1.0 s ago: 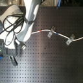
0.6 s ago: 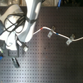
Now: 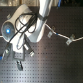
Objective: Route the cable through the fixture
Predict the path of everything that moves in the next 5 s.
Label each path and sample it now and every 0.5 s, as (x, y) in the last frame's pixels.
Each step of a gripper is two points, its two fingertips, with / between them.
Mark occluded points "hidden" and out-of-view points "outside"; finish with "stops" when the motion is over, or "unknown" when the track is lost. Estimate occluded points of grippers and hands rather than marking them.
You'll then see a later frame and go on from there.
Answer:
white cable with colored tape marks: (42, 27) (42, 26) (42, 26) (42, 26) (42, 27) (41, 27) (41, 27) (41, 27) (42, 27) (42, 27) (41, 28)
robot's right gripper: (23, 38)/(23, 36) (23, 36)/(23, 35) (19, 35)/(19, 34) (24, 37)/(24, 36) (22, 38)/(22, 37) (21, 36)/(21, 35) (15, 32)/(16, 32) (16, 35)/(17, 34) (21, 36)/(22, 36) (21, 37)/(22, 37) (18, 36)/(19, 35)

